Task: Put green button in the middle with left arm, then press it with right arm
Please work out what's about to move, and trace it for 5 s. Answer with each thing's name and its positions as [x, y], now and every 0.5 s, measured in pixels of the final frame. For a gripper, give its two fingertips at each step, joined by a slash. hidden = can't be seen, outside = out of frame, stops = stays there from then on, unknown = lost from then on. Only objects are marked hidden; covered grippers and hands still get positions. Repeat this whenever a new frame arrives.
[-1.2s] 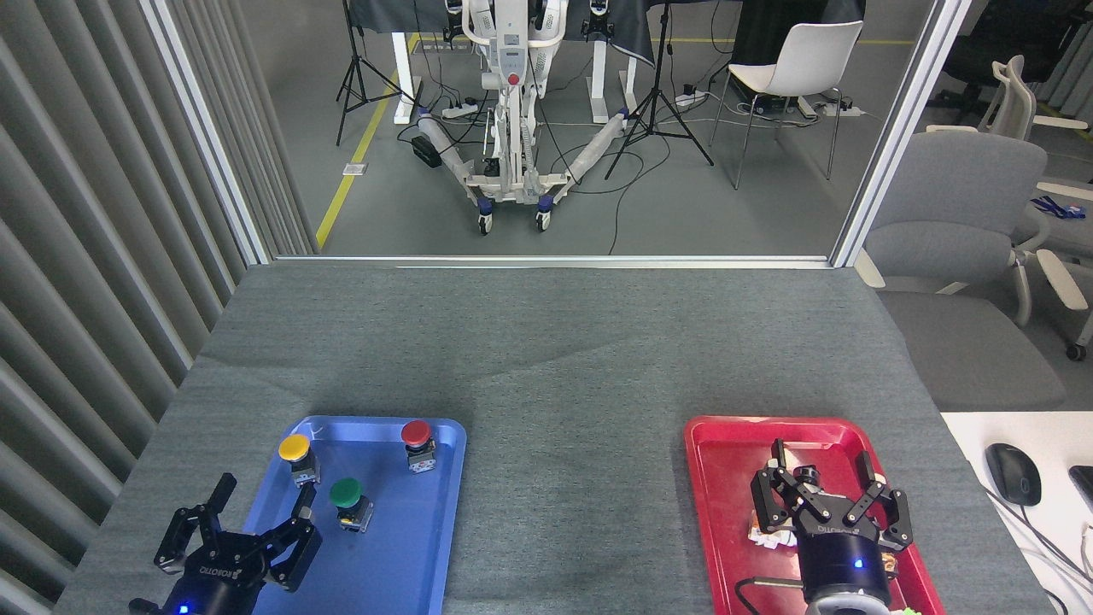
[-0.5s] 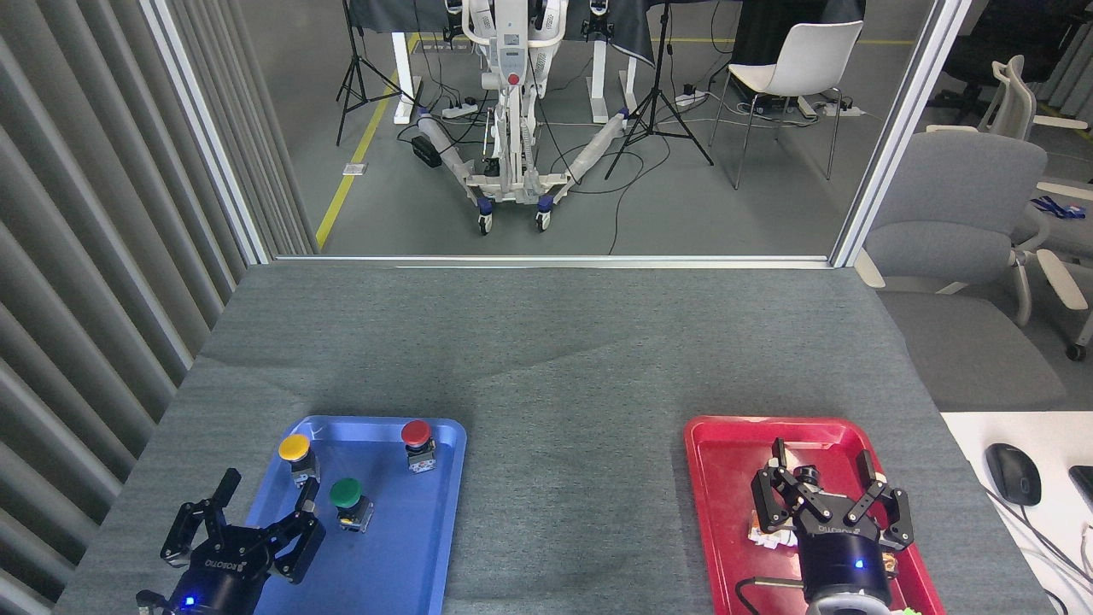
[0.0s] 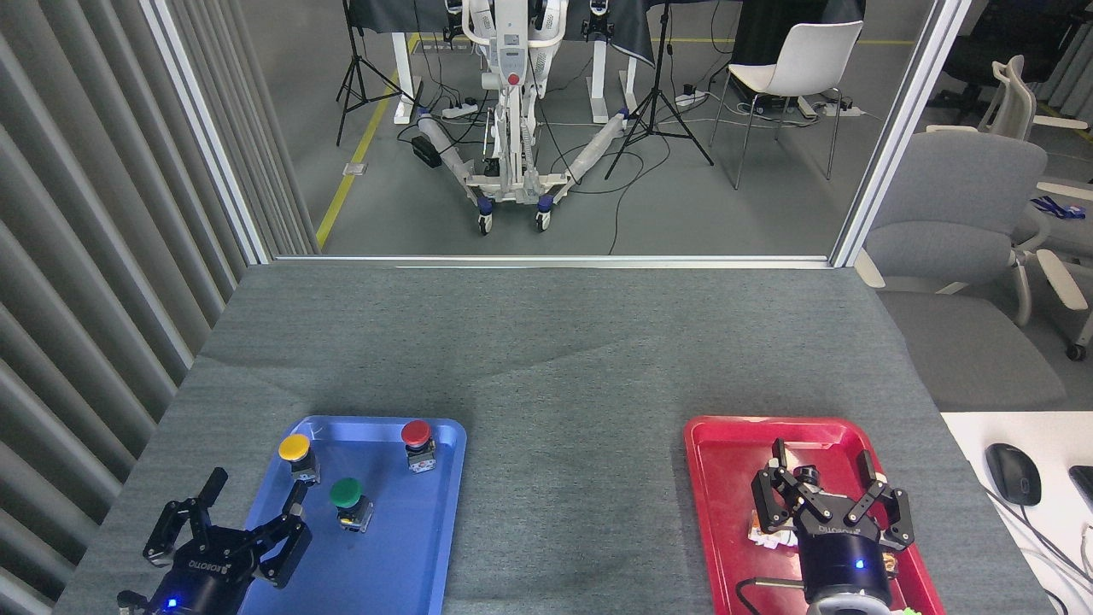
green push button: [350, 504] [350, 504] [350, 504] [350, 504] [350, 504] [350, 504] [350, 504] [350, 504] [352, 499] [448, 497] [579, 512]
robot's left gripper: [223, 464]/[297, 474] [214, 466]/[288, 480] [217, 486]/[293, 501] [234, 509]/[308, 519] [278, 508]/[344, 518] [303, 494]/[365, 508] [316, 488]/[366, 499] [323, 488]/[369, 499] [355, 495]/[355, 495] [433, 466]/[433, 466] [614, 512]/[614, 512]

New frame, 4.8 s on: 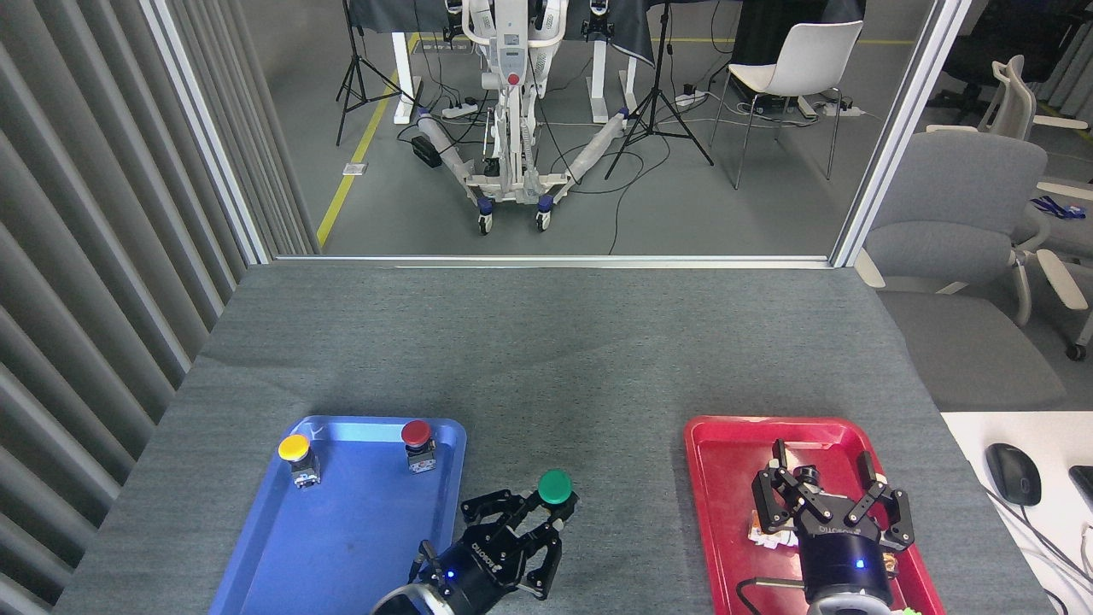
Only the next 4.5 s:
green push button: [553, 499] [626, 536] [612, 533] [598, 530] stops
robot's left gripper: [568, 489]/[568, 489] [635, 525]/[635, 525] [617, 518]/[623, 523] [573, 498]/[626, 542] [523, 503]/[586, 548] [266, 506]/[345, 513] [209, 506]/[290, 504] [210, 493]/[291, 493] stops
robot's right gripper: [859, 451]/[781, 441] [858, 452]/[780, 442] [857, 454]/[778, 445] [853, 457]/[775, 449] [772, 450]/[723, 451] [642, 472]/[636, 473] [596, 503]/[595, 504] [609, 509]/[608, 509] [663, 470]/[591, 482] [754, 475]/[678, 476]

